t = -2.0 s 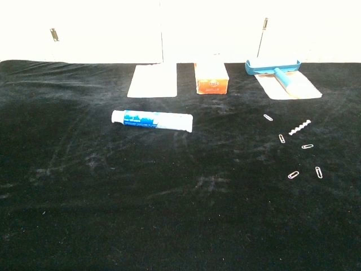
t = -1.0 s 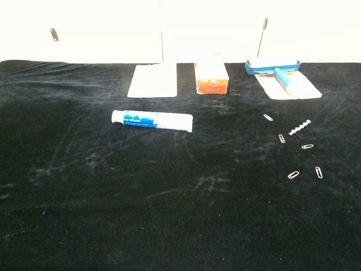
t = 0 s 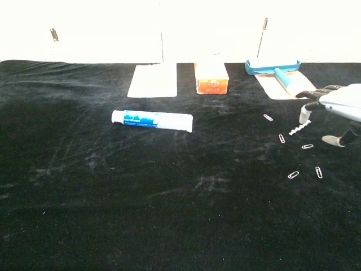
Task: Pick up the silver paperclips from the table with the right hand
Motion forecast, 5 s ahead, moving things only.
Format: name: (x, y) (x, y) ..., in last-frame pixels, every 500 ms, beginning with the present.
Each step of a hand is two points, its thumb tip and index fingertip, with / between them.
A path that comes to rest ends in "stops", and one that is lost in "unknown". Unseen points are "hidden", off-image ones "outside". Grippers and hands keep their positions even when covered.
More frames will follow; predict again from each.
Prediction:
silver magnetic bead chain: (300, 127) (300, 127) (300, 127) (300, 127) (300, 128) (301, 127) (304, 124) (308, 116) (311, 108) (306, 103) (287, 111)
white robot hand: (323, 138)/(302, 123) (309, 137)/(294, 126) (301, 137)/(288, 128) (297, 137)/(288, 130) (296, 137)/(290, 132) (296, 136)/(291, 132) (301, 132)/(296, 127) (305, 123)/(302, 117) (311, 114)/(307, 109) (306, 108)/(303, 103) (290, 114)/(286, 110)

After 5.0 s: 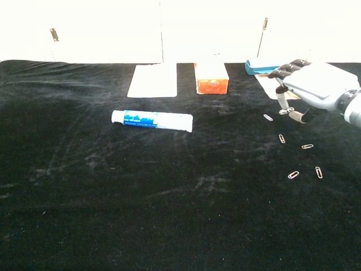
silver magnetic bead chain: (287, 111) (278, 113) (288, 112) (311, 118) (308, 128) (300, 133) (311, 128) (326, 135) (327, 139) (323, 140) (325, 134)
silver paperclip: (268, 117) (270, 112) (276, 111) (294, 117) (292, 127) (285, 132) (294, 128) (308, 135) (309, 138) (306, 137) (307, 133)
silver paperclip: (282, 139) (282, 139) (282, 139) (282, 139) (282, 139) (283, 138) (294, 133) (307, 140) (309, 143) (305, 142) (307, 139)
white robot hand: (290, 114)/(286, 110) (283, 115)/(279, 111) (293, 114)/(289, 110) (318, 120)/(314, 115) (316, 131)/(312, 126) (308, 134)/(304, 130) (319, 130)/(315, 125) (335, 138)/(331, 133) (337, 141)/(332, 135) (331, 142)/(327, 137) (334, 136)/(330, 131)

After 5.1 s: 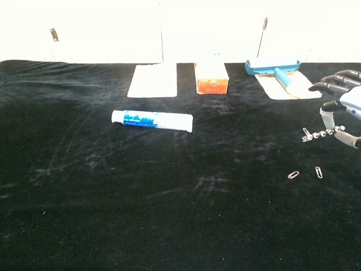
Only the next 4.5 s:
silver magnetic bead chain: (325, 133) (327, 146) (315, 160) (312, 166) (317, 161) (333, 146) hidden hidden hidden hidden
silver paperclip: (307, 132) (305, 144) (293, 159) (291, 163) (296, 157) (310, 144) (360, 130) hidden hidden hidden
silver paperclip: (307, 138) (305, 150) (294, 165) (291, 170) (296, 164) (310, 151) (360, 138) hidden hidden hidden
silver paperclip: (307, 140) (306, 153) (295, 167) (292, 172) (296, 166) (310, 153) hidden hidden hidden hidden
silver paperclip: (293, 175) (293, 175) (293, 175) (295, 173) (303, 165) (318, 151) hidden hidden hidden hidden
white robot hand: (335, 134)/(331, 129) (338, 148)/(333, 142) (327, 162)/(322, 156) (323, 169)/(318, 163) (329, 164)/(324, 158) (345, 149)/(341, 142) outside outside outside outside

